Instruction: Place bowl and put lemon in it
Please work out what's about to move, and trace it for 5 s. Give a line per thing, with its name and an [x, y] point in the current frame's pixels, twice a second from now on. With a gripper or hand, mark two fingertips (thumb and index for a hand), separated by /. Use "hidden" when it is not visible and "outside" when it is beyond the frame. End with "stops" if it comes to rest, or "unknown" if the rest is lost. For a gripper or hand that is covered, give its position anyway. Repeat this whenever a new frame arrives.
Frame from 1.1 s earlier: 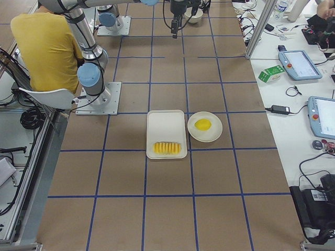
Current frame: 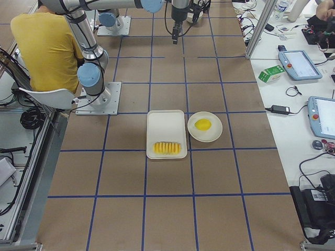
yellow lemon: [203, 124] [203, 124] [203, 124] [203, 124] [203, 124] [203, 124] [203, 124] [201, 119] [199, 112] [197, 97] [196, 79]
left gripper: [175, 44]/[174, 40] [185, 63]/[185, 59] [196, 83]/[196, 78] [203, 99]/[202, 94] [209, 115]/[207, 109] [212, 127]/[210, 120] [209, 130]/[206, 122] [205, 126]/[203, 118] [201, 118]/[200, 110] [199, 103]/[198, 95] [197, 85]/[196, 77]

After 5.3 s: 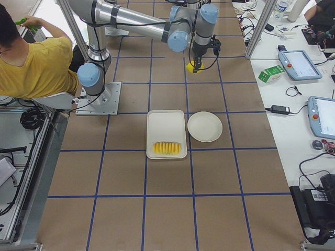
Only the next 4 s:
yellow lemon: [195, 67] [193, 60] [192, 54] [191, 47] [191, 42] [190, 47] [190, 50] stops
left gripper: [195, 73]/[195, 65] [193, 66]/[193, 59] [192, 59]/[192, 53] [191, 53]/[191, 46] [190, 47]/[191, 40] [190, 51]/[191, 45] [190, 53]/[191, 48] [191, 51]/[192, 46] [192, 50]/[192, 44]
hand of person in yellow shirt: [22, 25]/[21, 19] [25, 32]/[24, 26] [26, 34]/[25, 28] [28, 34]/[27, 29] [30, 29]/[30, 26] [28, 20]/[26, 18] [26, 14]/[23, 11] outside outside

